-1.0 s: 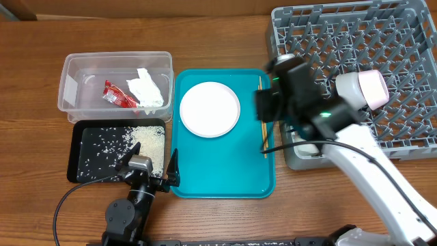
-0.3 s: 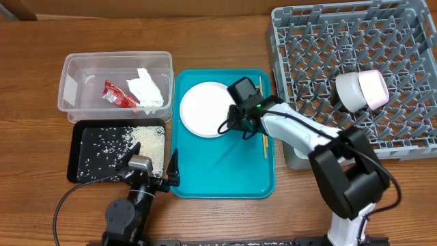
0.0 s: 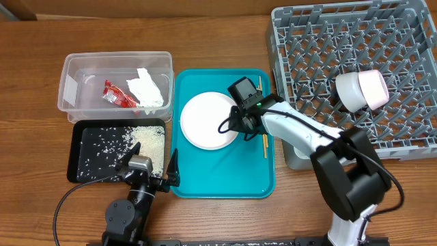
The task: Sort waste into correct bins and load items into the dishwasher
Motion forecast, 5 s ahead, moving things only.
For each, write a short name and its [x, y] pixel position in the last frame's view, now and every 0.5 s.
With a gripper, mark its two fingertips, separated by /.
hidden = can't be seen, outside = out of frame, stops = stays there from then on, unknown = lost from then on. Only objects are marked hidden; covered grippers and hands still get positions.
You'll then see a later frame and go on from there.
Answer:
pale pink plate: [210, 121] [294, 52] [330, 30] [334, 39] [335, 44] stops
wooden chopstick: [262, 122] [262, 122] [262, 122] [262, 122] [262, 122] [262, 122] [261, 122] [256, 123] [263, 118] [278, 107] hidden
robot's right gripper: [241, 124]/[241, 124] [332, 49]/[332, 49] [382, 44]/[382, 44] [362, 49]/[362, 49] [306, 67]/[336, 62] [258, 102]/[284, 95] [245, 118]/[262, 113] [251, 124]/[262, 121] [256, 122]/[257, 122] [302, 70]/[302, 70] [274, 94]/[289, 91]

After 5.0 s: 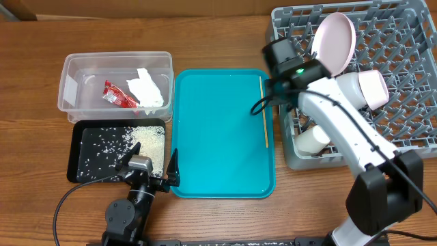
wooden chopstick: [264, 112] [262, 112] [257, 113] [259, 111] [282, 102] hidden hidden hidden hidden hidden hidden
robot's right gripper: [274, 94]/[289, 91] [252, 110]/[266, 108] [261, 119]/[261, 119] [261, 91]/[261, 91] [301, 75]/[307, 75] [279, 81]/[302, 78] [281, 127]/[322, 110] [354, 128]/[405, 121] [326, 139]/[364, 137] [319, 137]/[354, 135] [318, 138]/[352, 137]

